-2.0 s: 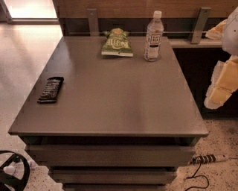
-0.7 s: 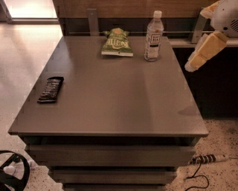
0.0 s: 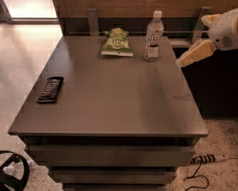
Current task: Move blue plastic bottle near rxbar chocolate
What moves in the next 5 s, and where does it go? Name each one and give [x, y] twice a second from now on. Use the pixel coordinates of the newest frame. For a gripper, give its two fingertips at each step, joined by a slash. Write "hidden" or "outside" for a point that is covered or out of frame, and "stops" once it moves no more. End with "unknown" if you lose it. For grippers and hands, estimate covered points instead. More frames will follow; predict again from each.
robot gripper: [178, 63]/[203, 19] [177, 60]/[203, 21] [175, 57]/[204, 23] [170, 53]/[199, 22] [163, 48]/[193, 22] [156, 47]/[183, 24] [149, 45]/[173, 26] [145, 45]/[165, 28] [144, 43]/[159, 30] [143, 41]/[153, 32] [142, 41]/[149, 33]

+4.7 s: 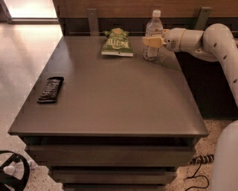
clear plastic water bottle: [153, 37] [151, 37] [149, 38] [143, 38] [128, 46] [112, 53] [97, 61] [82, 67] [73, 71] [70, 72] [68, 73]
robot gripper: [143, 40]/[151, 32] [142, 41]/[148, 33] [140, 41]/[145, 33] [133, 44]/[138, 34] [117, 53]/[122, 42] [101, 61]/[106, 49] [85, 69]/[90, 56] [71, 76]/[75, 62] [61, 79]/[66, 66] [59, 81]/[63, 67] [57, 83]/[61, 68]

